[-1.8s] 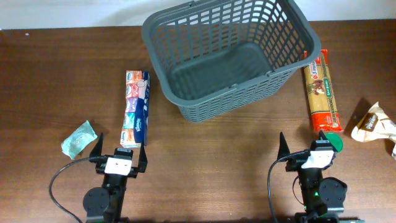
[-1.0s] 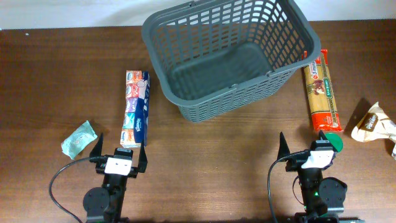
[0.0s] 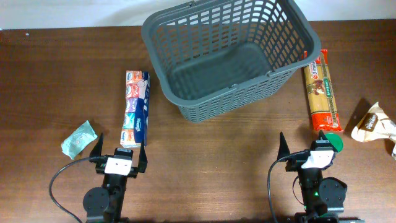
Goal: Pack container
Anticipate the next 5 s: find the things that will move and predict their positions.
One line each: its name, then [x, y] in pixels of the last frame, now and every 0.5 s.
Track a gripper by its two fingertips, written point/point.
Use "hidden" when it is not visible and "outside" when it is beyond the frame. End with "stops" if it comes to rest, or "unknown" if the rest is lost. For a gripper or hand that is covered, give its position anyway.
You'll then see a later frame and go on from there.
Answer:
robot's left gripper: [106, 135]/[140, 140] [106, 135]/[140, 140] [106, 135]/[140, 140] [106, 134]/[141, 139] [139, 137]/[167, 154] [145, 136]/[172, 159] [127, 118]/[164, 152] [127, 107]/[166, 153] [137, 112]/[169, 168] [133, 106]/[167, 162] [173, 80]/[200, 111]
robot's right gripper: [283, 134]/[316, 132] [283, 134]/[316, 132] [283, 134]/[316, 132] [283, 134]/[316, 132] [269, 139]/[299, 130] [257, 148]/[279, 135] [283, 145]/[318, 124] [295, 134]/[333, 118] [313, 95]/[359, 71] [293, 81]/[330, 64] [295, 66]/[334, 54]

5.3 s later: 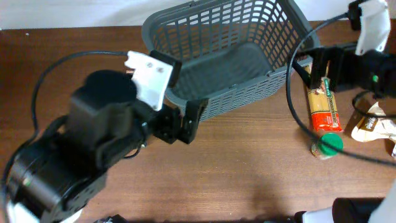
robot's left gripper: [161, 82]/[204, 100] [193, 102]/[232, 118] [208, 111]/[245, 133] [208, 114]/[246, 132] [216, 119]/[252, 134] [229, 124]/[236, 127] [231, 122]/[231, 122] [232, 120]/[232, 120] [226, 114]/[226, 114] [215, 106]/[215, 106] [204, 98]/[204, 98]
robot's right gripper: [290, 58]/[328, 51] [281, 42]/[316, 35] [274, 35]/[305, 27] [268, 34]/[297, 28] [267, 37]/[296, 31] [275, 41]/[292, 38] [288, 45]/[288, 45] [300, 47]/[300, 47] [299, 53]/[299, 53] [299, 58]/[299, 58] [282, 65]/[282, 65]

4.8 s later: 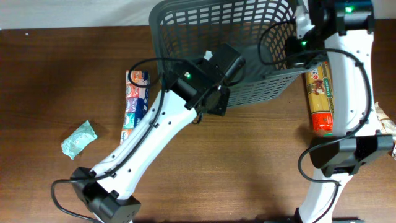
robot's left gripper: [208, 101]/[208, 101] [198, 95]/[198, 95] [194, 93]/[194, 93] [190, 93]/[191, 93] [185, 91]/[188, 91] [180, 93]/[189, 94] [167, 84]/[183, 85] [137, 83]/[180, 86] [89, 82]/[134, 77] [54, 89]/[98, 76] [60, 89]/[104, 77]
robot's right gripper: [291, 63]/[291, 63] [280, 68]/[280, 68] [280, 68]/[280, 68] [280, 68]/[280, 68] [280, 68]/[280, 68] [270, 69]/[287, 67] [256, 62]/[287, 59] [281, 34]/[324, 28] [395, 74]/outside [355, 117]/outside [333, 111]/[370, 134]

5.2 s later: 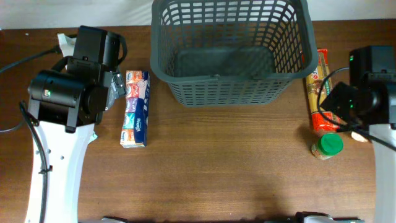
small jar with green lid: [327, 146] [327, 146] [327, 146] [327, 146] [327, 145] [326, 145] [325, 144] [322, 143] [320, 142] [331, 132] [375, 77]
robot's right gripper: [335, 106]/[371, 130] [340, 112]/[371, 135] [319, 130]/[347, 150] [311, 134]/[338, 152] [311, 129]/[337, 148] [307, 136]/[333, 154] [304, 140]/[329, 158] [303, 135]/[328, 153] [309, 140]/[324, 150] [316, 133]/[332, 144] [371, 70]/[393, 85]

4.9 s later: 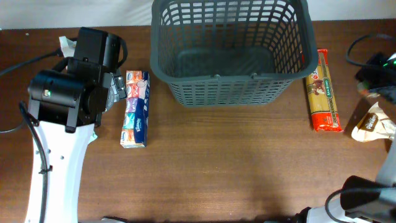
small jar with green lid: [372, 84] [378, 44] [358, 17] hidden [254, 53] [256, 60] [260, 65] [259, 68] [258, 71] stops
robot's left gripper: [61, 95]/[106, 84] [61, 95]/[106, 84] [61, 95]/[106, 84] [61, 100]/[106, 89] [61, 100]/[106, 90] [61, 100]/[106, 90] [61, 101]/[105, 91] [60, 104]/[105, 94] stops
robot's right gripper: [364, 77]/[384, 91] [373, 34]/[393, 49] [291, 7]/[312, 11] [245, 26]/[265, 28] [241, 49]/[260, 50] [243, 59]/[261, 60] [252, 70]/[270, 72] [250, 69]/[268, 71] [249, 74]/[266, 76] [249, 78]/[266, 81] [249, 78]/[266, 81]

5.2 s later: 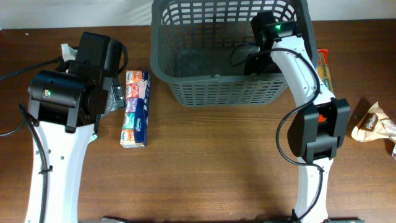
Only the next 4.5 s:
robot's right gripper: [249, 78]/[266, 81] [249, 78]/[267, 81] [249, 80]/[266, 82] [247, 79]/[269, 82] [244, 76]/[269, 80] [245, 28]/[277, 34] [319, 6]/[354, 21] [355, 32]/[395, 42] [364, 73]/outside [349, 72]/[384, 77]

